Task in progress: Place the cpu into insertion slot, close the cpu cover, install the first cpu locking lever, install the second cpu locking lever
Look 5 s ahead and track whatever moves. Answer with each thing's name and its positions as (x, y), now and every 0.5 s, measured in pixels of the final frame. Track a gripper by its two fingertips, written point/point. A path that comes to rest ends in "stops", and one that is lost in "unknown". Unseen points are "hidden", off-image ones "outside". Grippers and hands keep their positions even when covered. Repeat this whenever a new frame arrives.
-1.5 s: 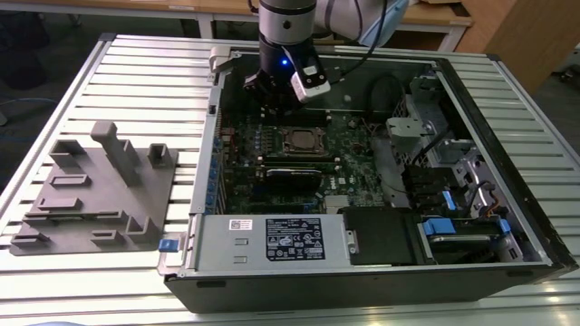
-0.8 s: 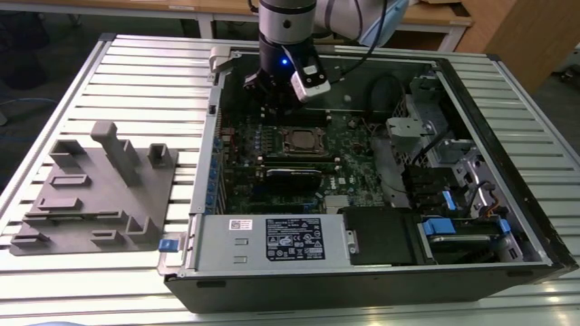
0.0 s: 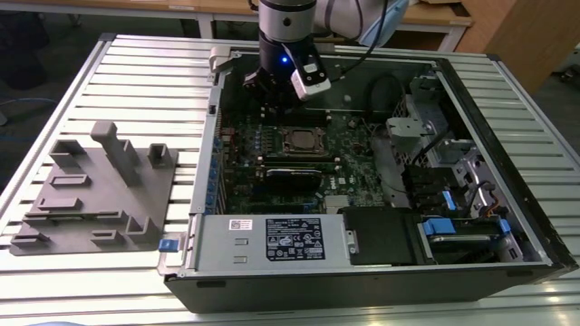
gripper: (283, 128)/(282, 128) (282, 128)/(282, 128) (280, 128)/(280, 128) (280, 128)/(279, 128) (279, 126)/(279, 126) (274, 126)/(274, 126) (271, 126)/(271, 126) (268, 125)/(268, 125) (268, 124)/(268, 124) (268, 121)/(268, 121) (267, 119)/(267, 119)

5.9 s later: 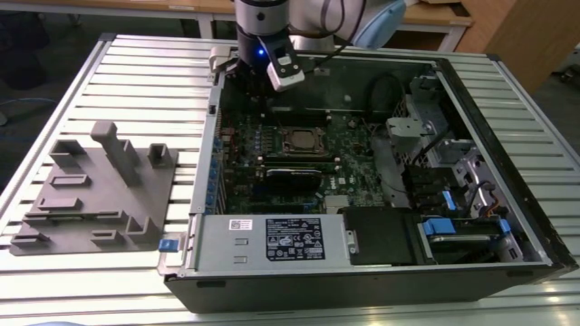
metal cpu locking lever: (275, 117) (276, 117) (277, 116) (278, 116) (283, 117) (294, 119) stops
gripper: (266, 118)/(265, 118) (266, 116)/(265, 116) (266, 115)/(265, 115) (269, 115)/(269, 115) (276, 114)/(276, 114) (284, 114)/(284, 114) (285, 114)/(285, 114) (285, 115)/(285, 115) (288, 116)/(288, 116) (295, 116)/(295, 116) (297, 117)/(297, 117)

